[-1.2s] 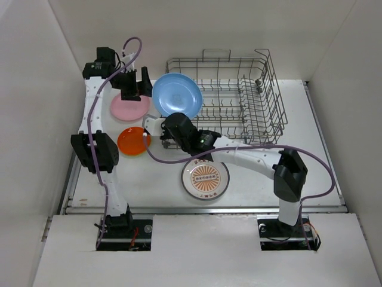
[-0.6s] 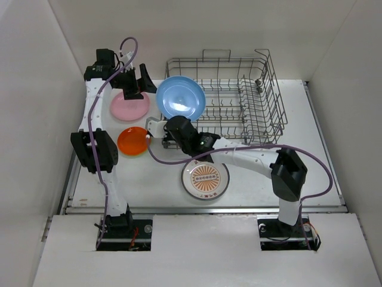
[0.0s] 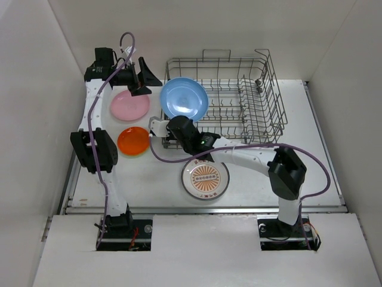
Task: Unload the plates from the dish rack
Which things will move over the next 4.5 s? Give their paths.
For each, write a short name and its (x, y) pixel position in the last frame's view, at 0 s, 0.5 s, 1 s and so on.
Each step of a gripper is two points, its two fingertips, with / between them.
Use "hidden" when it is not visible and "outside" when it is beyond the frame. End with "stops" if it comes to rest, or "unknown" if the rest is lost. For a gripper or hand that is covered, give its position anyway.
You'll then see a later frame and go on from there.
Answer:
blue plate: (184, 100) (184, 102) (179, 100) (161, 90) (140, 92) (130, 102) stops
robot's left gripper: (152, 91)/(162, 84) (169, 97)/(172, 96) (165, 100)/(166, 99) (150, 90)/(152, 89) (103, 88)/(104, 87) (113, 109)/(116, 106) (109, 114)/(118, 106) (67, 95)/(90, 84) (63, 141)/(89, 130) (68, 156)/(95, 146)
robot's right gripper: (180, 120)/(181, 119) (180, 122)/(180, 121) (176, 126)/(181, 111) (173, 109)/(187, 91) (196, 68)/(219, 58) (194, 72)/(217, 61) (196, 74)/(218, 63) (277, 70)/(304, 75) (316, 97)/(343, 111) (323, 133)/(343, 149)

